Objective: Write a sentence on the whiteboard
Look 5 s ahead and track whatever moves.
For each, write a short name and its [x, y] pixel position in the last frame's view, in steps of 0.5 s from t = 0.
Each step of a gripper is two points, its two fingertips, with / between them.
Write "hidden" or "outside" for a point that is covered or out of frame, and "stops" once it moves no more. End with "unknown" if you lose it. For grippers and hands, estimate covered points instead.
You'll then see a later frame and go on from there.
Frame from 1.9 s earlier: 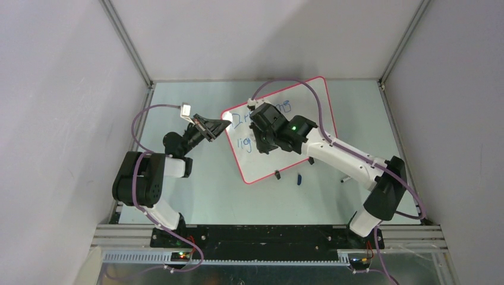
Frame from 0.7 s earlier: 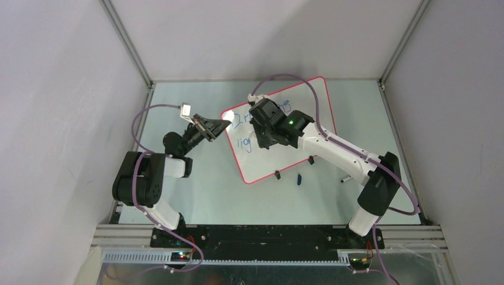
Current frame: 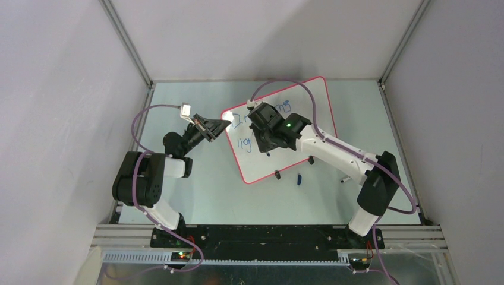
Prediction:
white marker pen: [260, 143] [261, 149] [261, 147] [261, 144] [261, 144] [261, 146] [264, 147] [266, 150] [269, 149] [274, 147] [278, 147]
robot's left gripper: [230, 121]/[230, 121] [230, 121]/[230, 121] [230, 121]/[230, 121] [230, 121]/[230, 121] [230, 121]/[230, 121] [230, 121]/[230, 121] [230, 121]/[230, 121] [230, 121]/[230, 121] [230, 121]/[230, 121] [229, 122]/[232, 124] [210, 128]/[217, 130]
robot's right gripper: [261, 146]/[263, 146] [262, 153]/[264, 152] [262, 151]/[264, 150] [262, 147]/[264, 146] [262, 148]/[264, 147] [262, 149]/[264, 148] [265, 148]/[267, 148] [267, 153]/[269, 152] [268, 153]/[270, 152] [273, 149]/[275, 148] [278, 150]/[280, 150]

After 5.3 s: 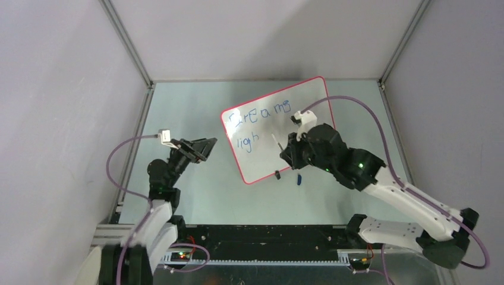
white marker pen: [280, 147] [270, 152] [264, 153] [264, 153] [264, 151] [263, 151] [260, 152] [259, 147] stops
robot's left gripper: [206, 138]/[215, 138] [228, 149]/[233, 149] [252, 146]/[259, 146] [265, 149]/[270, 149] [267, 149]/[268, 149] [265, 151]/[265, 151] [258, 150]/[258, 150] [257, 141]/[257, 141] stops
robot's right gripper: [282, 154]/[284, 153] [273, 159]/[274, 158] [266, 162]/[267, 161] [265, 160]/[267, 159] [268, 158]/[269, 157] [266, 159]/[268, 158] [265, 161]/[284, 145] [262, 155]/[276, 145] [262, 151]/[268, 147] [261, 148]/[264, 146] [261, 147]/[264, 145]

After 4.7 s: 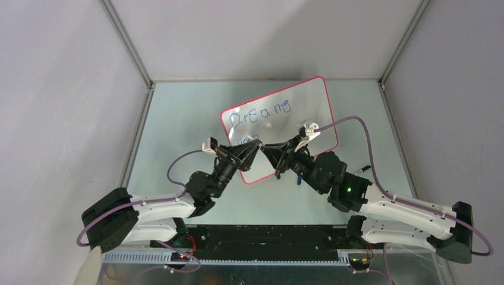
white marker pen: [259, 144] [259, 144] [282, 143] [294, 146] [289, 152] [287, 151] [284, 151] [281, 150] stops
robot's left gripper: [259, 140]/[259, 140] [260, 140]/[260, 140] [248, 151]/[240, 143] [201, 126]/[215, 123] [211, 123]/[220, 124] [212, 121]/[220, 124] [224, 120]/[227, 121] [229, 121]/[229, 121] stops
robot's right gripper: [262, 147]/[264, 145] [262, 146]/[264, 145] [282, 143]/[284, 143] [287, 144]/[288, 143] [282, 150]/[284, 149] [280, 150]/[282, 150] [279, 149]/[281, 148] [273, 147]/[274, 146] [271, 143]/[272, 142] [270, 145]/[271, 144] [276, 141]/[278, 140]

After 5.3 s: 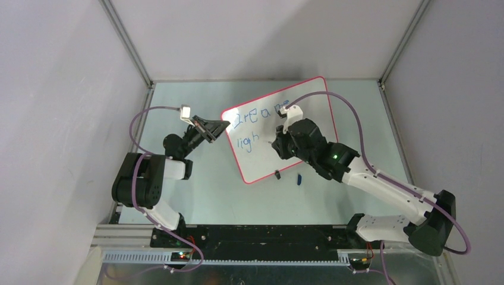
white marker pen: [280, 148] [275, 149] [274, 144] [273, 140] [272, 137] [271, 136] [270, 135] [273, 134] [277, 132] [273, 132] [272, 131]
robot's right gripper: [274, 144]/[275, 143] [269, 146]/[271, 146] [269, 142]/[270, 141] [267, 140]/[269, 139] [267, 137]/[268, 136] [267, 136]/[268, 136] [267, 135]/[269, 134] stops

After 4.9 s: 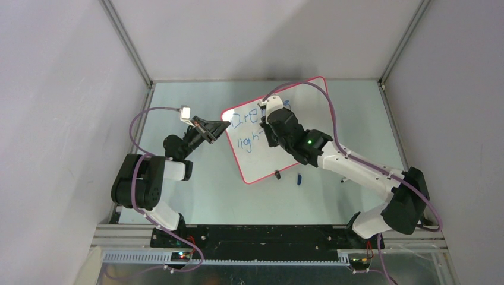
white marker pen: [272, 131] [272, 131] [273, 133] [274, 136] [276, 136] [282, 132] [290, 132] [294, 134] [298, 136] [305, 135] [300, 135]
robot's right gripper: [268, 131]/[269, 131] [267, 130]/[269, 130] [269, 134]/[271, 134] [271, 139]/[273, 138] [273, 138]/[275, 137] [276, 132]/[278, 132] [283, 136]/[285, 136] [287, 132]/[289, 131] [292, 134]/[293, 134] [297, 132]/[298, 131] [293, 134]/[294, 133]

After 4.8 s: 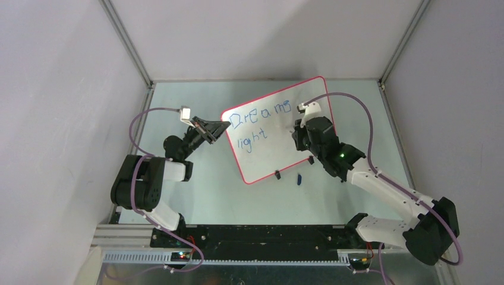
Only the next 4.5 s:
white marker pen: [302, 135] [297, 133] [295, 132] [294, 130] [294, 131] [294, 138] [294, 136] [294, 131] stops
robot's right gripper: [294, 134]/[296, 133] [291, 132]/[292, 132] [290, 131]/[291, 131] [288, 129]/[290, 129] [288, 130]/[290, 129] [288, 138]/[290, 138] [289, 143]/[290, 143] [290, 134]/[292, 134] [287, 130]/[288, 130] [288, 130]/[289, 129]

